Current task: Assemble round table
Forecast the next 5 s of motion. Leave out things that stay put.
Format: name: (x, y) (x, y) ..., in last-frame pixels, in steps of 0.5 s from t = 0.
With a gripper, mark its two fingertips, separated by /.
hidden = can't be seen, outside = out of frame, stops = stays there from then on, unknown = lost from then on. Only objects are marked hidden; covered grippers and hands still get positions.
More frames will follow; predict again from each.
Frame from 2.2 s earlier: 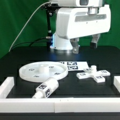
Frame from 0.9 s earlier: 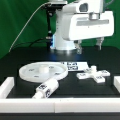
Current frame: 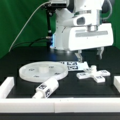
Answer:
white cross-shaped table base: (93, 74) (93, 74) (93, 74) (95, 74) (97, 72) (100, 69) stops
gripper: (83, 62)/(97, 60) (86, 67)/(99, 64) (88, 72)/(100, 69) (92, 70)/(97, 69) (100, 63)/(104, 62) (99, 65)/(103, 64) (95, 66)/(105, 63) (76, 51)/(88, 48) (67, 57)/(79, 53) (52, 58)/(64, 54) (37, 67)/(50, 62)

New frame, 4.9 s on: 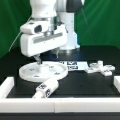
white round tabletop: (43, 72) (43, 71) (44, 72) (44, 72) (50, 66) (57, 60) (66, 62) (75, 66) (83, 73) (91, 79) (89, 83)
gripper: (40, 64)/(52, 60) (36, 70)/(48, 65) (38, 69)/(50, 64) (37, 71)/(50, 66) (40, 71)/(48, 68) (52, 58)/(61, 55) (58, 61)/(67, 57) (72, 65)/(82, 62) (74, 70)/(84, 66) (85, 79)/(94, 75) (82, 82)/(92, 78)

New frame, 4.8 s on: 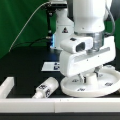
white round tabletop: (92, 83) (85, 84) (86, 87) (87, 88) (87, 89) stops
white cylindrical table leg: (46, 88) (45, 88) (45, 88) (45, 88) (45, 88) (45, 88) (45, 88) (45, 88) (45, 88) (45, 88) (44, 88)
gripper: (85, 82)/(94, 78) (78, 84)/(87, 80) (80, 87)/(89, 82) (80, 87)/(89, 83) (80, 88)/(89, 84) (75, 85)/(90, 78) (73, 79)/(89, 73) (61, 74)/(80, 69) (45, 75)/(65, 70) (35, 89)/(54, 84) (34, 91)/(52, 86)

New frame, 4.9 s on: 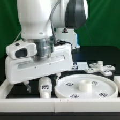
white cylindrical table leg: (45, 88) (39, 85) (33, 82) (36, 77) (40, 72) (42, 69) (42, 69) (39, 68) (40, 69) stops
gripper: (32, 91)/(52, 86) (37, 90)/(49, 87) (25, 84)/(37, 80) (36, 68)/(46, 65) (38, 70)/(44, 67) (37, 71)/(38, 67) (43, 72)/(37, 68) (42, 71)/(33, 68) (44, 72)/(34, 71) (44, 73)/(34, 71) (46, 73)/(31, 71)

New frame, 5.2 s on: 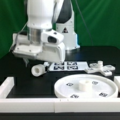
gripper: (45, 71)/(29, 68) (41, 66)/(31, 60) (40, 66)/(36, 60) (35, 66)/(40, 60) (30, 66)/(45, 62) (29, 67)/(46, 64) (31, 69)/(48, 69) (30, 66)/(47, 65) (33, 66)/(49, 65) (28, 70)/(44, 68) (29, 70)/(44, 69)

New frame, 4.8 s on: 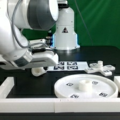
white cylindrical table leg: (40, 70) (40, 70) (41, 70) (44, 67) (51, 61) (59, 57) (70, 55) (77, 56) (83, 59) (86, 64) (86, 67)
gripper: (28, 70)/(44, 69) (31, 70)/(46, 69) (34, 72)/(46, 71) (43, 63)/(53, 62) (47, 60)/(57, 58) (59, 54)/(71, 52) (59, 55)/(71, 54) (71, 52)/(84, 52) (80, 54)/(93, 53) (80, 61)/(92, 60) (80, 63)/(93, 62)

